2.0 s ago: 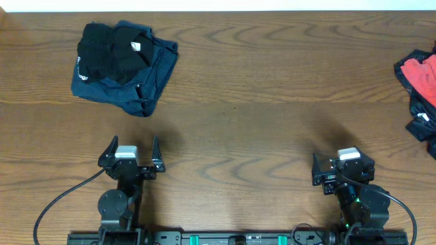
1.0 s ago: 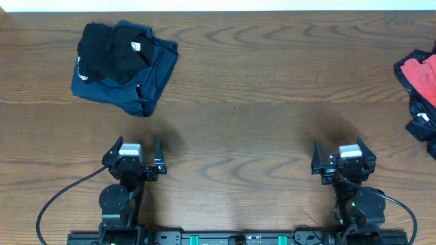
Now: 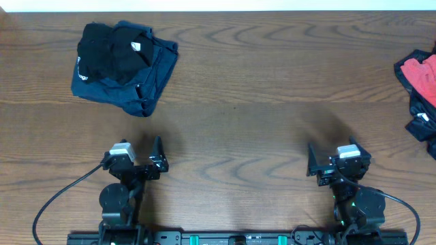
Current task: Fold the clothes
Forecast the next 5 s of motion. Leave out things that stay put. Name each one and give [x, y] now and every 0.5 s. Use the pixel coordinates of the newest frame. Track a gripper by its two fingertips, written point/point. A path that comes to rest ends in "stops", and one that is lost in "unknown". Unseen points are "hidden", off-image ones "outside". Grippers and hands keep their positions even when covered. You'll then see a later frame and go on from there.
robot's left gripper: [125, 143]/[157, 141] [138, 150]/[164, 145] [129, 127]/[160, 129] [106, 104]/[146, 108] [111, 88]/[150, 88] [112, 90]/[151, 91] [115, 99]/[153, 100] [119, 103]/[156, 102] [120, 104]/[156, 104] stops
robot's right gripper: [309, 144]/[346, 138] [300, 146]/[333, 139] [301, 144]/[335, 136] [301, 118]/[336, 115] [305, 104]/[339, 107] [364, 84]/[394, 100] [403, 72]/[424, 89] [414, 61]/[435, 78] [405, 71]/[425, 85] [408, 70]/[425, 83] [413, 80]/[418, 83]

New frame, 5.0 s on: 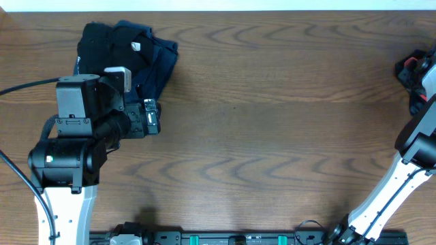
red soccer t-shirt: [424, 79] [433, 68] [418, 99] [352, 124] [310, 131] [308, 131] [306, 131] stops
robot's left gripper: [120, 107]/[156, 106] [120, 107]/[157, 107] [120, 106]/[156, 105] [91, 102]/[134, 100] [83, 106]/[127, 102] [127, 114]/[162, 113] [154, 132]/[182, 129] [167, 134]/[184, 135] [163, 151]/[163, 151] [148, 133]/[166, 130] [168, 136]/[179, 135]
robot's right gripper: [413, 80]/[418, 83] outside [401, 23]/[401, 23] [239, 65]/[239, 65] [179, 137]/[191, 123] [259, 85]/[275, 84] [296, 69]/[317, 70] [316, 75]/[338, 77] [330, 74]/[354, 78] [335, 76]/[361, 80] [336, 80]/[361, 84]

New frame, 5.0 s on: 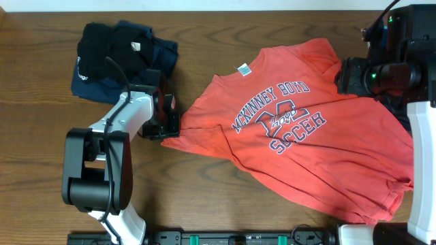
red soccer t-shirt: [303, 131] [276, 138] [258, 143] [258, 143] [258, 143] [258, 143] [247, 138] [243, 135] stops
robot's left gripper: [168, 136]/[179, 135] [141, 160]/[142, 160] [104, 163]/[125, 153] [165, 119]/[167, 118] [214, 89]/[215, 89] [226, 87]/[227, 87] [185, 79]/[186, 79] [165, 66]/[172, 65] [135, 62]/[147, 62] [127, 81]/[140, 81] [128, 82]/[141, 82]
robot's right gripper: [336, 80]/[361, 84] [338, 80]/[366, 85] [325, 105]/[342, 111] [312, 115]/[326, 122] [311, 103]/[329, 108] [313, 104]/[336, 107] [315, 109]/[341, 115] [344, 102]/[354, 108] [372, 123]/[372, 123] [430, 150]/[432, 155] [380, 96]/[389, 109]

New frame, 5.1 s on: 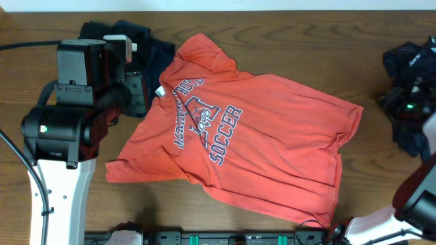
red soccer t-shirt: [243, 135] [243, 135] [246, 132] [256, 121] [262, 116] stops
robot's left gripper: [128, 83]/[141, 83] [128, 86]/[141, 86] [128, 86]/[141, 86] [127, 86]/[142, 86] [123, 99]/[148, 99] [107, 144]/[139, 138] [140, 169]/[164, 162] [139, 172]/[159, 162] [152, 181]/[157, 179] [147, 182]/[161, 175] [139, 177]/[156, 170]
robot's right gripper: [372, 96]/[382, 109] [358, 99]/[369, 110] [358, 108]/[358, 108] [387, 47]/[400, 57] [381, 79]/[397, 97] [374, 113]/[395, 137] [355, 145]/[377, 167] stops

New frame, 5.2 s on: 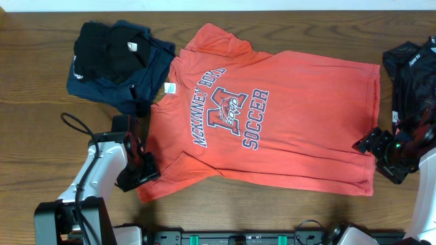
robot's left gripper: [140, 182]/[158, 174] [161, 189]/[171, 184] [159, 180]/[173, 173] [157, 167]/[172, 162] [137, 171]/[156, 161] [132, 184]/[149, 169] [145, 185]/[146, 184] [146, 164]/[147, 163] [144, 156]/[157, 150] [139, 163]/[148, 159] [149, 165]/[158, 162]

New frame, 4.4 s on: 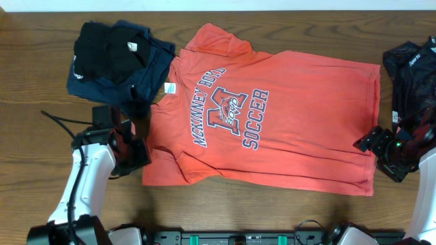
robot's left gripper: [137, 161]/[149, 156] [147, 165]/[156, 162] [147, 152]/[157, 150] [151, 153]/[162, 151] [159, 155]/[162, 154] [157, 154]/[159, 154] [152, 136]/[152, 136] [148, 126]/[148, 126] stops
robot's right gripper: [355, 144]/[376, 165] [355, 144]/[376, 165] [355, 143]/[377, 164] [355, 143]/[377, 164] [355, 143]/[376, 164] [355, 143]/[376, 164] [360, 142]/[383, 166] [360, 174]/[374, 191] [361, 191]/[361, 191] [360, 189]/[369, 203] [363, 186]/[370, 197]

